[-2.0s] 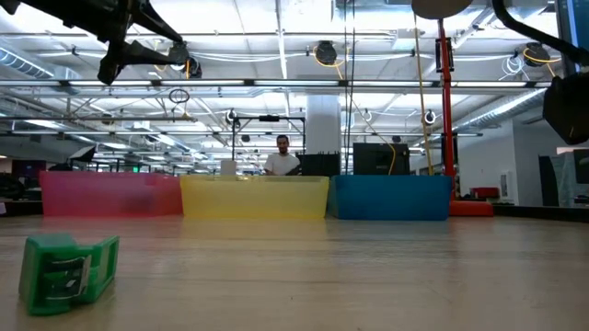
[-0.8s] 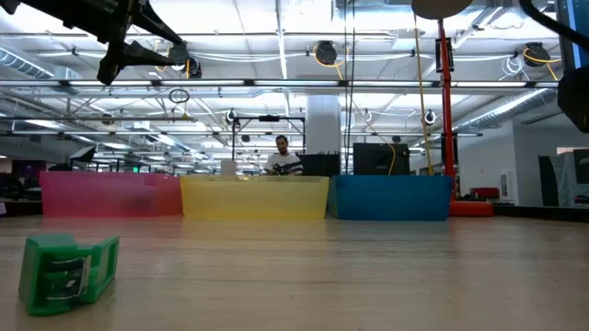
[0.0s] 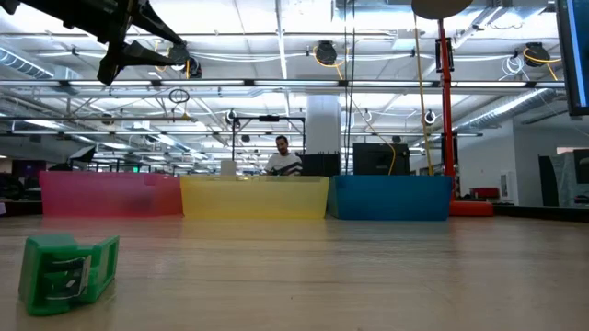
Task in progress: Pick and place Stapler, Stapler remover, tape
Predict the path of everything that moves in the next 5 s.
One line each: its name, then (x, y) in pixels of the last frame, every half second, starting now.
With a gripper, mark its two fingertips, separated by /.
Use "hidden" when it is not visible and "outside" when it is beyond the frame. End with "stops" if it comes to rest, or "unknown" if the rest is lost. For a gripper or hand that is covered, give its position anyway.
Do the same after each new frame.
robot's left gripper: (177, 63)/(185, 43) (177, 63)/(185, 43) (177, 63)/(185, 43) (178, 63)/(185, 43) (178, 63)/(185, 43) (178, 63)/(185, 43) (178, 63)/(185, 43) (178, 63)/(185, 43) (178, 62)/(185, 43) (178, 62)/(185, 43) (181, 54)/(185, 31)

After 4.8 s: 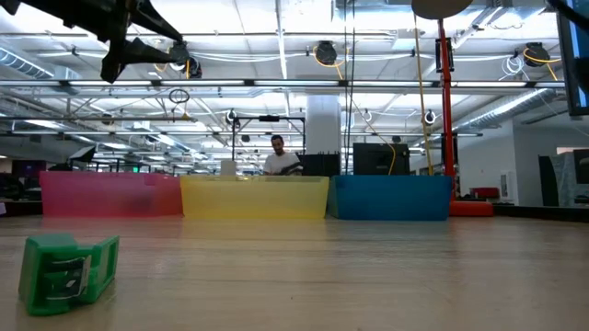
green staple remover: hidden hidden hidden (298, 4) (292, 18) (292, 27) (292, 26) (292, 25) (290, 22) (264, 110) (148, 144)
robot's left gripper: (179, 60)/(185, 40) (183, 46)/(184, 21) (205, 35)/(204, 6) (253, 46)/(254, 15) (280, 49)/(279, 17) (306, 36)/(306, 3) (306, 31)/(306, 18) (305, 28)/(305, 18) (303, 25)/(303, 14) (269, 113)/(271, 105) (137, 162)/(142, 162)
robot's right gripper: outside (433, 13)/(437, 26) outside outside/(289, 6) (289, 15)/(290, 23) (289, 25)/(291, 33) (289, 25)/(291, 33) (290, 26)/(291, 35) (288, 17)/(292, 44) outside/(292, 27) outside/(291, 21)

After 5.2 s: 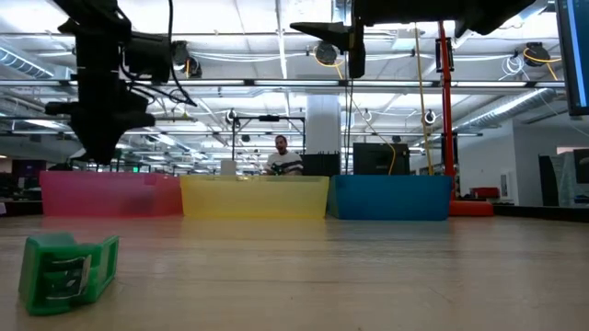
robot's left gripper: (102, 164)/(107, 165) (68, 179)/(73, 181) (65, 183)/(72, 186) (70, 185)/(79, 188) (65, 180)/(84, 186) (43, 159)/(63, 157) (61, 154)/(79, 142) (104, 90)/(91, 53) (91, 41)/outside (115, 21)/outside (83, 148)/(28, 127)
robot's right gripper: outside/(291, 25) outside/(291, 25) outside/(291, 26) outside/(291, 25) outside/(291, 25) outside/(291, 27) outside/(290, 27) (292, 44)/(299, 74) (310, 76)/(315, 97) (406, 57)/(400, 84) (440, 50)/(428, 79)

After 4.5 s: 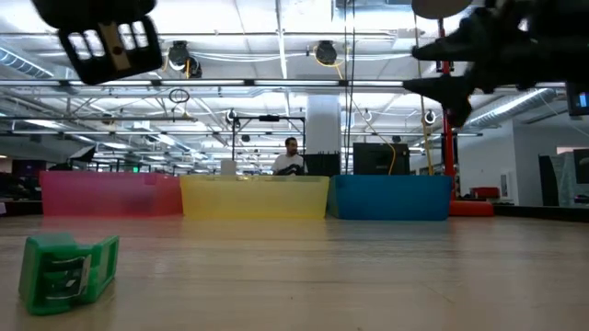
green staple remover: (68, 273) (68, 273) (68, 273) (68, 273) (68, 273) (97, 267) (133, 259) (142, 190) (132, 135) (142, 150) hidden
robot's left gripper: (115, 21)/outside (83, 148)/(28, 127) (140, 156)/(97, 151) (104, 191)/(48, 186) (130, 196)/(40, 188) (150, 263)/outside (128, 284)/(62, 301) (156, 179)/(148, 181) (134, 120)/(136, 123) (144, 160)/(148, 162) (151, 192)/(156, 193)
robot's right gripper: (406, 57)/(400, 84) (440, 50)/(428, 79) (440, 62)/(428, 90) (439, 65)/(428, 93) (439, 64)/(428, 93) (439, 63)/(428, 92) (436, 66)/(427, 95) (435, 64)/(426, 92) (431, 67)/(424, 95) stops

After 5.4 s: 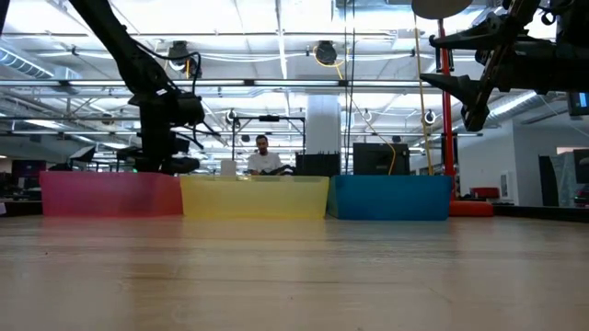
robot's left gripper: (157, 193)/(164, 195) (154, 183)/(171, 186) (140, 139)/(154, 133) (67, 123)/(86, 118) outside/(8, 172) outside/(11, 167) outside/(14, 163) outside/(13, 163) outside outside/(1, 180) outside
robot's right gripper: (431, 67)/(424, 95) (430, 67)/(424, 95) (431, 67)/(424, 95) (431, 67)/(425, 95) (431, 66)/(425, 95) (434, 70)/(426, 95) (442, 69)/(430, 98) (435, 61)/(427, 86) (451, 66)/(444, 90) stops

